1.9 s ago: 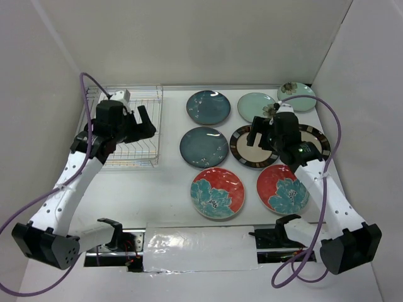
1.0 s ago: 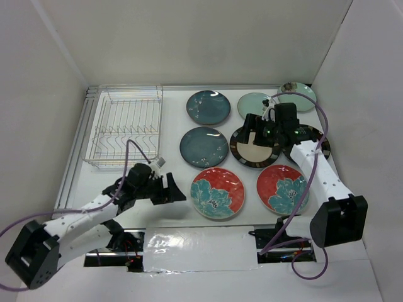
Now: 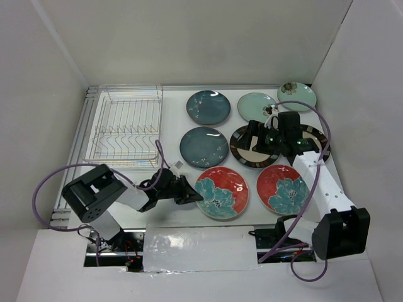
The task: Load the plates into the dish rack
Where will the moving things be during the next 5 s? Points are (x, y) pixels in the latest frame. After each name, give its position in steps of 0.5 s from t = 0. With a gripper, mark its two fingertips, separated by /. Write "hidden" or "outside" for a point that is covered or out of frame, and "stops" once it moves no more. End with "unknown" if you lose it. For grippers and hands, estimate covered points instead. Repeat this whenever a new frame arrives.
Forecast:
red plate with teal flower: (221, 193) (204, 181) (147, 140) (102, 107) (96, 100) (96, 111) (97, 125) (94, 129) stops
robot's left gripper: (201, 198)/(202, 198) (184, 184)/(184, 184) (129, 122)/(129, 122) (86, 110)/(86, 110) (77, 102)/(77, 102) (78, 117)/(78, 117) (79, 129)/(83, 129) (84, 115)/(102, 109) (181, 163)/(196, 160) (192, 182)/(204, 172) (199, 176)/(204, 165)
robot's right gripper: (236, 145)/(252, 148) (239, 145)/(256, 149) (239, 144)/(256, 147) (233, 149)/(250, 149) (231, 155)/(248, 155) (232, 157)/(249, 156) (231, 157)/(248, 156) (231, 157)/(249, 156) (232, 154)/(249, 154) (233, 153)/(250, 154) (233, 156)/(249, 158)

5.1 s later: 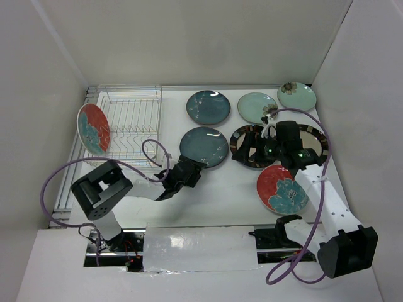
dark blue plate: (204, 147) (204, 147) (202, 148) (174, 136) (135, 110) (102, 98) (101, 113) (101, 126) (101, 130) stops
robot's left gripper: (200, 175)/(204, 164) (201, 165)/(203, 158) (198, 164)/(198, 163) (191, 158)/(192, 157) (131, 110)/(133, 109) (86, 107)/(88, 107) (83, 118)/(85, 118) (89, 128)/(91, 128) (93, 112)/(110, 111) (176, 132)/(193, 136) (218, 174)/(232, 176)
robot's right gripper: (233, 157)/(249, 158) (233, 158)/(248, 159) (233, 158)/(249, 159) (235, 155)/(252, 155) (237, 153)/(254, 153) (235, 155)/(253, 154) (233, 159)/(250, 159) (234, 158)/(252, 158) (237, 157)/(255, 159) (248, 160)/(267, 166) (253, 172)/(270, 182)

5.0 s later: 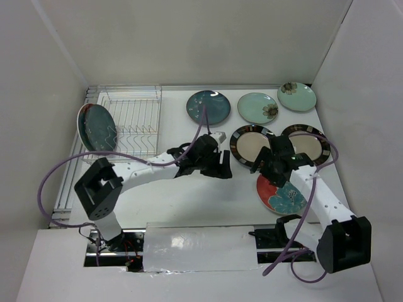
red plate with teal flower: (283, 189) (282, 189) (271, 190) (259, 190) (215, 168) (156, 139) (103, 114) (109, 125) (109, 129) stops
robot's left gripper: (218, 174)/(232, 176) (245, 189)/(257, 187) (264, 190)/(269, 188) (249, 191)/(249, 191) (198, 150)/(199, 150) (104, 109)/(105, 109) (87, 118)/(88, 118) (96, 132)/(97, 132) (91, 119)/(109, 115) (179, 129)/(195, 127) (215, 167)/(229, 160)
robot's right gripper: (253, 172)/(270, 182) (255, 153)/(273, 164) (254, 152)/(273, 163) (255, 153)/(273, 162) (254, 153)/(274, 161) (249, 156)/(268, 163) (247, 156)/(266, 162) (246, 158)/(265, 164) (246, 157)/(265, 163) (249, 156)/(268, 162) (251, 154)/(270, 161)

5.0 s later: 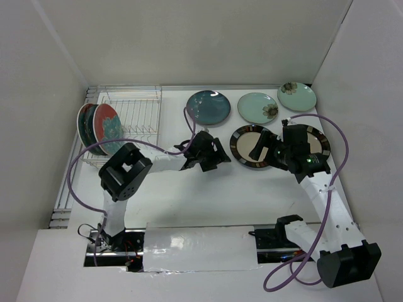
beige plate with dark striped rim: (255, 146) (255, 146) (244, 148) (191, 108) (128, 97) (111, 112) (116, 124) (118, 128) stops
robot's left gripper: (217, 167)/(230, 160) (239, 156)/(245, 148) (230, 155)/(230, 154) (175, 116)/(176, 116) (104, 106)/(104, 106) (97, 120)/(98, 120) (103, 127)/(104, 127) (103, 125)/(121, 123) (128, 123)/(149, 120) (145, 153)/(165, 150) (151, 157)/(170, 154)
robot's right gripper: (251, 154)/(270, 161) (251, 153)/(270, 160) (252, 153)/(271, 160) (251, 153)/(270, 160) (248, 153)/(267, 159) (248, 154)/(266, 160) (247, 156)/(266, 161) (245, 154)/(264, 160) (230, 134)/(243, 143) (222, 119)/(231, 130) (217, 113)/(222, 119)

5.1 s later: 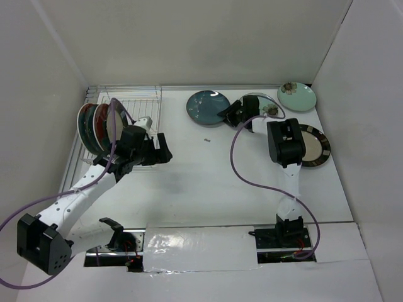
dark blue plate: (208, 108) (213, 125) (219, 135) (218, 144) (216, 148) (184, 138) (125, 115) (123, 119) (125, 125) (126, 128) (125, 128)
robot's left gripper: (152, 157)/(171, 155) (158, 157)/(176, 156) (173, 153)/(190, 151) (188, 146)/(200, 144) (200, 144)/(201, 144) (164, 129)/(166, 129) (108, 112)/(110, 112) (108, 113)/(110, 113) (112, 121)/(114, 121) (110, 120)/(122, 120) (151, 111)/(170, 112)
robot's right gripper: (218, 115)/(221, 119) (228, 131)/(228, 132) (241, 140)/(242, 140) (239, 147)/(239, 147) (239, 147)/(240, 148) (239, 143)/(250, 146) (239, 144)/(251, 148) (239, 144)/(250, 149) (240, 145)/(252, 150) (244, 142)/(257, 149) (276, 133)/(290, 143)

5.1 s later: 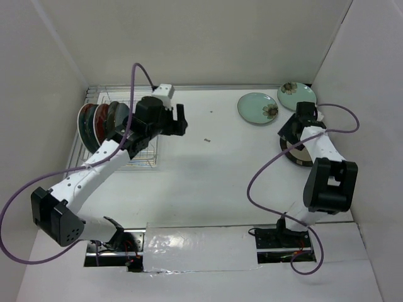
beige plate with dark striped rim: (305, 145) (305, 145) (285, 144) (256, 146) (234, 150) (234, 150) (234, 149) (215, 135) (174, 107) (140, 104) (128, 109)
robot's left gripper: (168, 121)/(187, 123) (188, 149)/(204, 153) (193, 154)/(209, 157) (193, 160)/(208, 161) (196, 167)/(209, 164) (209, 162)/(219, 155) (218, 153)/(218, 152) (205, 145)/(205, 145) (161, 112)/(161, 112) (119, 99)/(119, 99) (117, 110)/(117, 110)
robot's right gripper: (283, 137)/(295, 146) (295, 147)/(298, 149) (281, 143)/(283, 145) (227, 150)/(228, 151) (220, 143)/(224, 144) (235, 145)/(245, 149) (242, 149)/(252, 153) (249, 149)/(259, 154) (248, 153)/(259, 158) (246, 154)/(256, 159) (247, 156)/(257, 161)

